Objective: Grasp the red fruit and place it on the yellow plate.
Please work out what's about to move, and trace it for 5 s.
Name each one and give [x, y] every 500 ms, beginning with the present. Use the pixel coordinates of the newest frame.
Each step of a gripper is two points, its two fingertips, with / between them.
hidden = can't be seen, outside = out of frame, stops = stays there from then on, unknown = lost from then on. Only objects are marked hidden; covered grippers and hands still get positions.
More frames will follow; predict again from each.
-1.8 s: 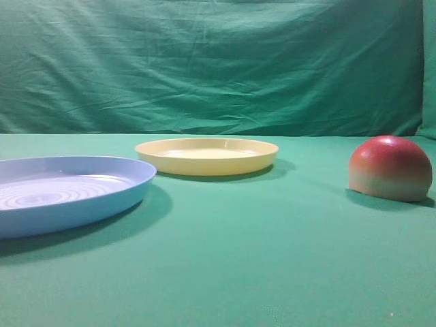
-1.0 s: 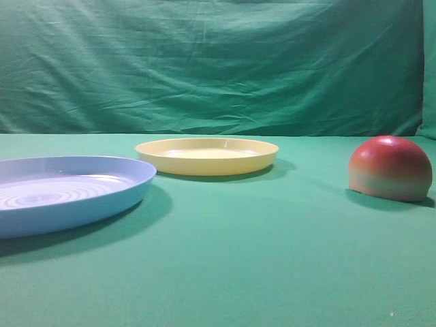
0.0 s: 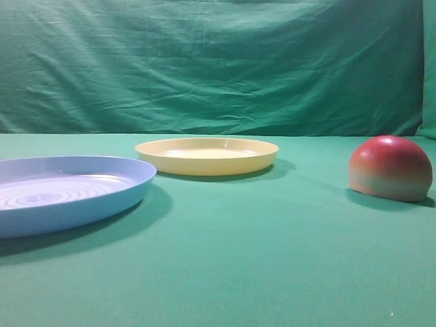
red fruit: [390, 169] [390, 169] [390, 169] [390, 169] [390, 169] [390, 169] [363, 127] [335, 83] [265, 93] [201, 118] [190, 136]
black robot gripper: outside outside outside outside outside [375, 149]/[409, 132] [353, 123]/[388, 111] [329, 97]/[366, 88] [260, 112]/[294, 105] [189, 135]/[228, 130] outside

